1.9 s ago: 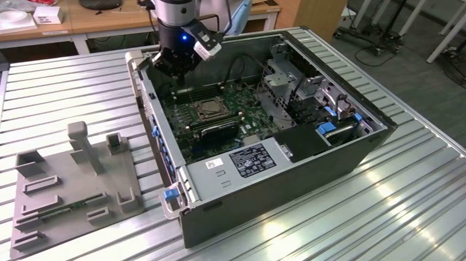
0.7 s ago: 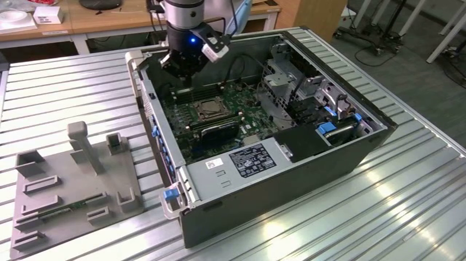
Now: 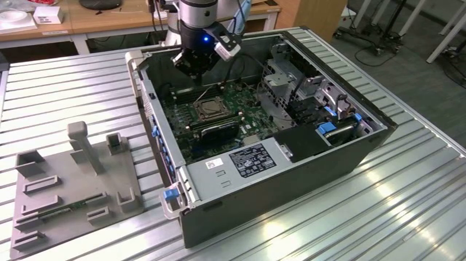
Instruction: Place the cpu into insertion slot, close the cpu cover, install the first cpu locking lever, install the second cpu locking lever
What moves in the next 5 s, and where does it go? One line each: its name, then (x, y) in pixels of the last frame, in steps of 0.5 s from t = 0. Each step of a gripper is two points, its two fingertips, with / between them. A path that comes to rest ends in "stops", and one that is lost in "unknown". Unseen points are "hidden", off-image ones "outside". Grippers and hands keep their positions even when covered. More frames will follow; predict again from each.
gripper: (198, 84)/(198, 84) (199, 84)/(199, 84) (203, 85)/(203, 85) (205, 87)/(205, 87) (205, 89)/(204, 89) (205, 89)/(204, 89) (205, 90)/(204, 90) (205, 92)/(205, 92) (206, 94)/(206, 94) stops

